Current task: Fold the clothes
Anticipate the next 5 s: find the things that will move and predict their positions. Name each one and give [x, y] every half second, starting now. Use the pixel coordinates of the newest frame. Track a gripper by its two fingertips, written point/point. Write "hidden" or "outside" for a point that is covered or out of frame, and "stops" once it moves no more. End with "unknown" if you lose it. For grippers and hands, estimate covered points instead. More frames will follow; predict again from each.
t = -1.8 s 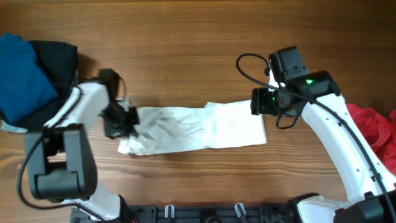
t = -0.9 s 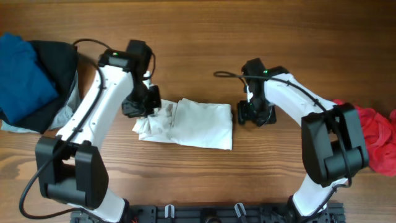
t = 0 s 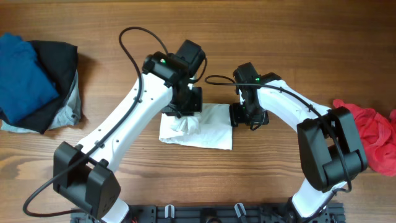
robot's left gripper: [190, 113]/[192, 113] [196, 116]/[200, 116] [202, 119]/[213, 120] [194, 111]/[206, 112] [124, 85]/[139, 79] [121, 90]/[136, 83] [123, 91]/[139, 85] [146, 72]/[166, 69] [168, 99]/[184, 98] [164, 137]/[170, 137] [152, 118]/[179, 116]
robot's right gripper: [234, 125]/[253, 123] [234, 125]/[253, 124] [234, 125]/[252, 124] [247, 105]/[268, 105] [207, 116]/[214, 113] [194, 125]/[200, 123] [231, 118]/[241, 118] [232, 125]/[243, 125] [209, 143]/[220, 144] [222, 129]/[235, 131] [232, 118]/[246, 118]

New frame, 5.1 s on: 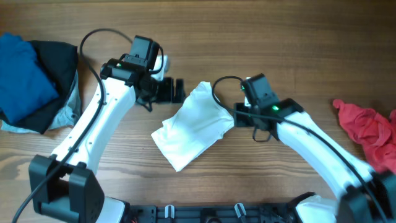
white garment: [194, 126] [194, 126] [190, 127] [154, 108] [105, 91] [55, 74] [29, 66] stops
robot's left gripper: [156, 98]/[185, 97] [180, 103]/[201, 107] [204, 120]/[205, 120] [140, 70]/[141, 70] [45, 48]/[46, 47] [9, 49]/[10, 48] outside/[6, 49] outside [105, 72]/[133, 58] [116, 115]/[144, 108] [95, 112]/[131, 109]
robot's right gripper: [236, 115]/[250, 115] [252, 118]/[270, 118] [254, 120]/[271, 120] [254, 120]/[271, 121] [255, 123]/[273, 123] [257, 124]/[274, 125] [257, 127]/[276, 127] [248, 120]/[280, 121] [240, 95]/[271, 95] [278, 86]/[309, 93] [292, 100]/[326, 105]

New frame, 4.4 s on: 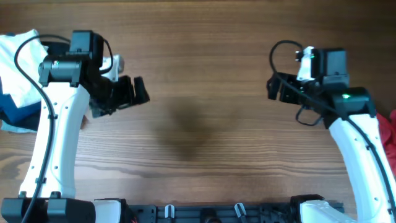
robot's left gripper: [117, 108]/[148, 99] [101, 109]/[137, 105] [81, 125]/[118, 118] [80, 125]/[117, 118] [80, 125]/[117, 118] [80, 125]/[117, 118] [80, 125]/[117, 118] [80, 125]/[117, 118] [79, 130]/[118, 124] [95, 133]/[129, 130] [98, 112]/[132, 112]
robot's right gripper: [269, 84]/[300, 90] [293, 88]/[328, 92] [291, 109]/[325, 114] [287, 107]/[319, 113] [291, 122]/[325, 125] [285, 113]/[318, 111] [277, 116]/[309, 112] stops

